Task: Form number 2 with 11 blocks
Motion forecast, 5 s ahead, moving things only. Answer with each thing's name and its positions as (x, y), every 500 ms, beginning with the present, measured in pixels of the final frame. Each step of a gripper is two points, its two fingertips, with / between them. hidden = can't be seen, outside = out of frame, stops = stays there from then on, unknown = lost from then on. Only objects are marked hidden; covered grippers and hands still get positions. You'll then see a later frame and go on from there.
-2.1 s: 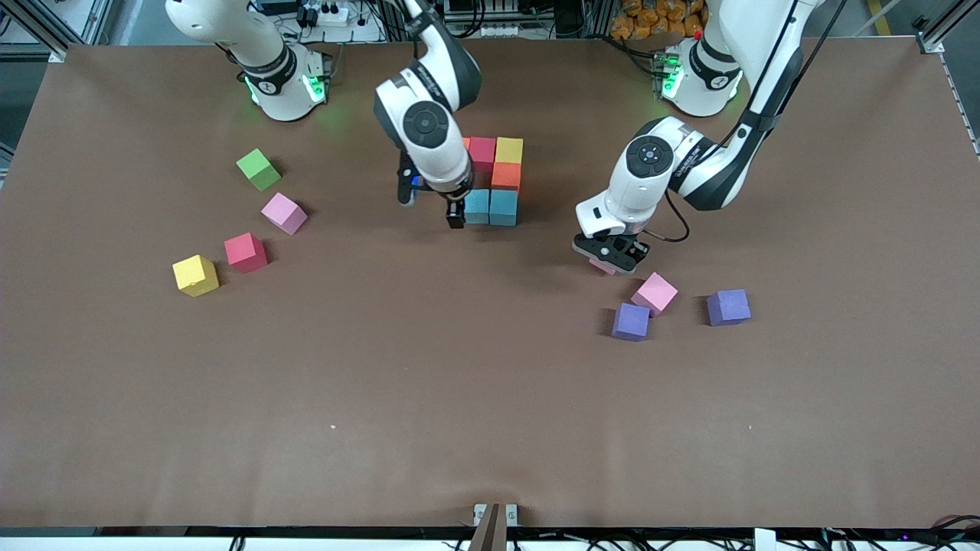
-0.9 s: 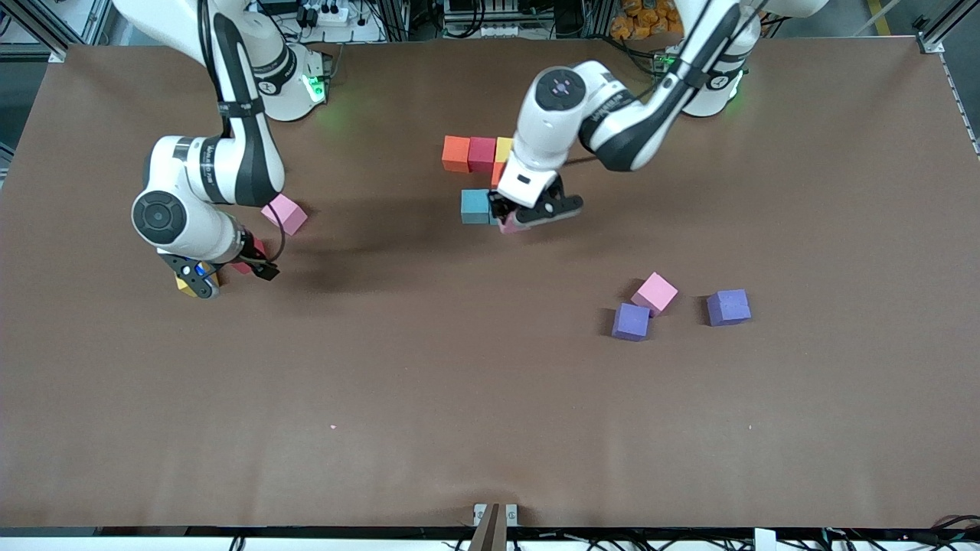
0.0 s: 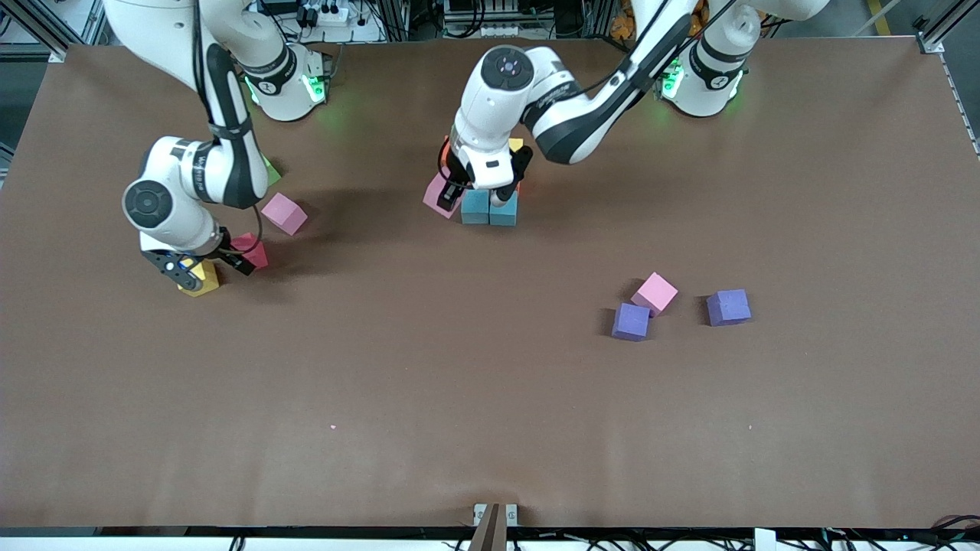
red block: (245, 253) (245, 253) (245, 253) (245, 253) (246, 253) (247, 253) (244, 251) (253, 254) (278, 266) (284, 274) (294, 279)
robot's left gripper: (445, 208)/(456, 188) (443, 208)/(447, 186) (440, 197)/(443, 176) (448, 201)/(451, 180) (451, 202)/(454, 181) (455, 207)/(457, 186) (455, 209)/(456, 188) (454, 211)/(455, 190) (459, 214)/(460, 193) (460, 216)/(461, 194) (458, 227)/(460, 191)
robot's right gripper: (217, 242)/(247, 266) (214, 240)/(240, 267) (221, 239)/(244, 267) (233, 235)/(253, 263) (234, 237)/(252, 265) (240, 237)/(258, 264) (238, 240)/(254, 261) (242, 246)/(255, 261) (274, 260)/(291, 271) (275, 271)/(295, 276) (269, 280)/(290, 274)

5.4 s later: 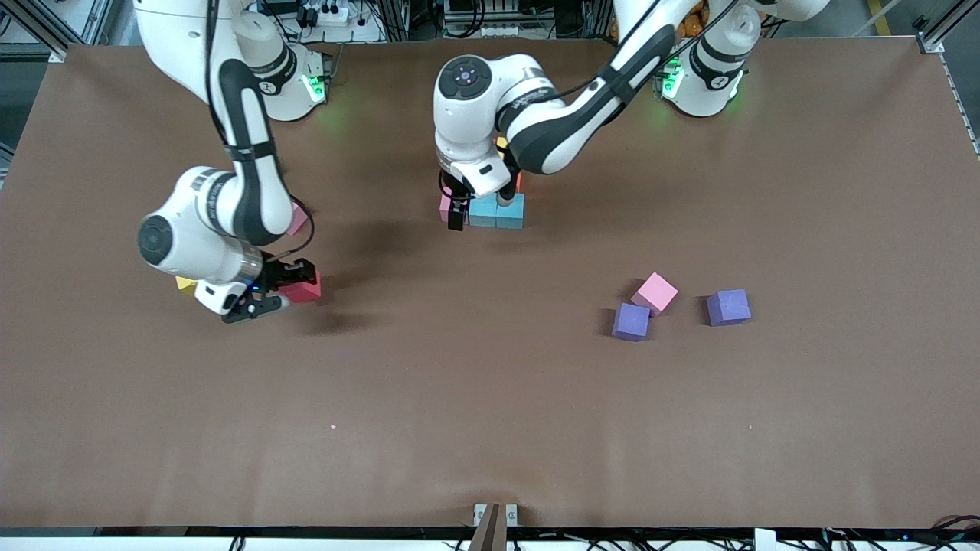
red block: (302, 283) (348, 279) (389, 270) (428, 259) (453, 248) (457, 243) (456, 240) (454, 235) stops
robot's left gripper: (458, 227)/(466, 189) (500, 266)/(520, 229) (523, 281)/(564, 265) (554, 292)/(598, 296) (574, 307)/(616, 316) (583, 314)/(626, 325) (597, 322)/(640, 332) (601, 325)/(644, 334) (607, 322)/(649, 331) (613, 320)/(644, 326) (581, 315)/(604, 316)
robot's right gripper: (293, 286)/(316, 280) (338, 280)/(362, 276) (388, 266)/(412, 265) (416, 253)/(440, 254) (440, 243)/(465, 244) (445, 238)/(468, 239) (441, 239)/(464, 241) (442, 235)/(465, 236) (440, 233)/(464, 234) (439, 233)/(463, 233) (431, 230)/(469, 233)

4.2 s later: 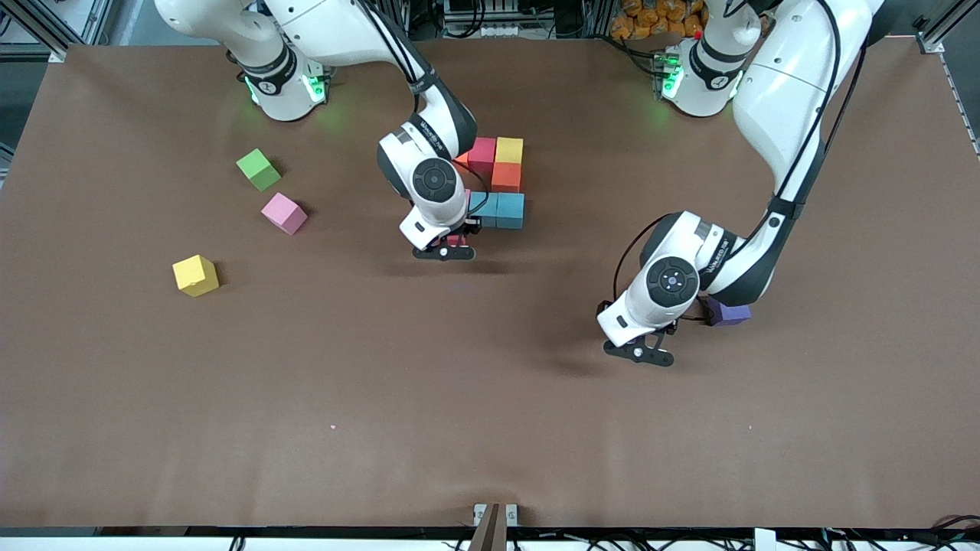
purple block: hidden hidden hidden (546, 298) (496, 282) (461, 268) (455, 263) hidden hidden hidden (449, 262)
robot's left gripper: (610, 321)/(651, 330) (611, 321)/(636, 323) (560, 311)/(583, 312) (521, 301)/(545, 301) (483, 288)/(506, 289) (450, 273)/(472, 276) (442, 267)/(464, 268) (440, 263)/(462, 263) (439, 262)/(461, 262) (426, 261)/(463, 261) (448, 272)/(494, 268)
robot's right gripper: (439, 233)/(463, 233) (437, 231)/(465, 233) (430, 232)/(469, 235) (393, 252)/(433, 261) (294, 285)/(330, 304) (222, 291)/(261, 300) (167, 288)/(206, 278) (172, 283)/(210, 267) (172, 280)/(209, 263) (179, 277)/(212, 262) (191, 282)/(213, 272)

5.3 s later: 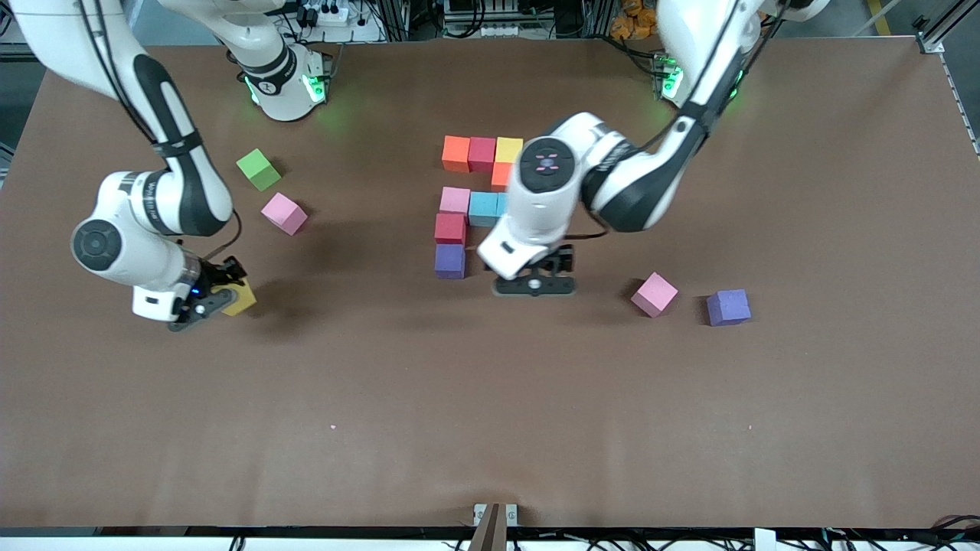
yellow block: (234, 295) (325, 305) (413, 292) (464, 270) (491, 256) (486, 260) (480, 266) stops
pink block: (654, 294) (654, 294) (654, 294) (654, 294) (654, 294) (654, 294) (654, 294) (651, 298) (624, 295) (592, 284) (578, 278)
robot's left gripper: (499, 275)/(545, 275) (599, 272)/(644, 264) (652, 281)/(693, 264) (644, 296)/(674, 269) (647, 308)/(669, 276) (650, 308)/(671, 276) (647, 311)/(667, 281) (643, 313)/(656, 292) (617, 313)/(627, 292) (584, 301)/(591, 278) (578, 295)/(583, 272)
robot's right gripper: (217, 296)/(239, 282) (308, 309)/(326, 291) (404, 299)/(417, 278) (473, 269)/(481, 247) (487, 263)/(491, 241) (481, 268)/(483, 246) (473, 275)/(476, 254) stops

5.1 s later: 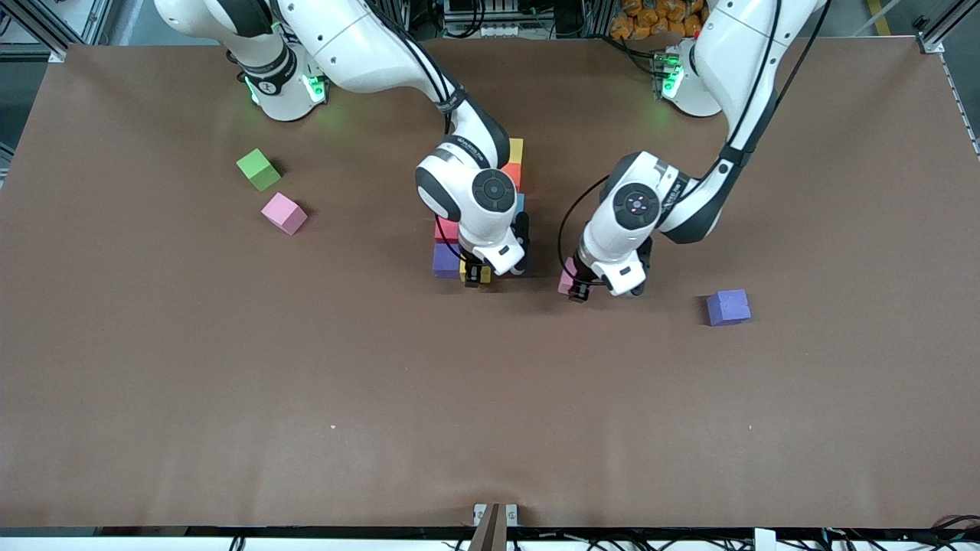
pink block: (576, 277) (557, 279) (542, 276) (529, 270) (515, 264) (508, 260) stops
robot's left gripper: (573, 294)/(578, 271) (553, 296)/(557, 273) (533, 293)/(536, 269) (522, 282)/(524, 258) (514, 275)/(515, 251) (507, 272)/(509, 249) (508, 274)/(509, 251) (508, 275)/(508, 251) (506, 281)/(508, 246) (492, 292)/(494, 253) (483, 290)/(490, 248)
robot's right gripper: (470, 279)/(472, 251) (468, 275)/(472, 237) (431, 287)/(441, 246) (299, 335)/(330, 294) (127, 316)/(175, 284) (98, 275)/(149, 253) (104, 238)/(158, 220) (44, 227)/(108, 214) outside/(48, 200) outside/(41, 197) outside/(62, 205)

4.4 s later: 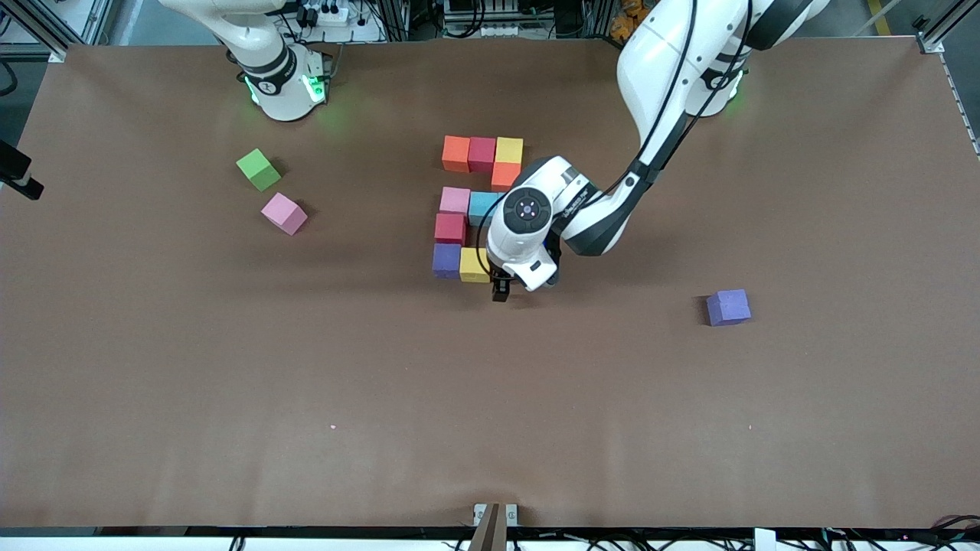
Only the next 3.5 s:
robot's left gripper: (496, 291)/(498, 252) (483, 289)/(488, 248) (480, 282)/(501, 245) (509, 295)/(541, 264) (623, 264)/(678, 252) (785, 201)/(852, 203) (853, 176)/(919, 181) (819, 182)/(888, 190)
robot's right gripper: outside/(40, 196) outside/(55, 202) outside/(67, 205) (7, 195)/(76, 191) stops

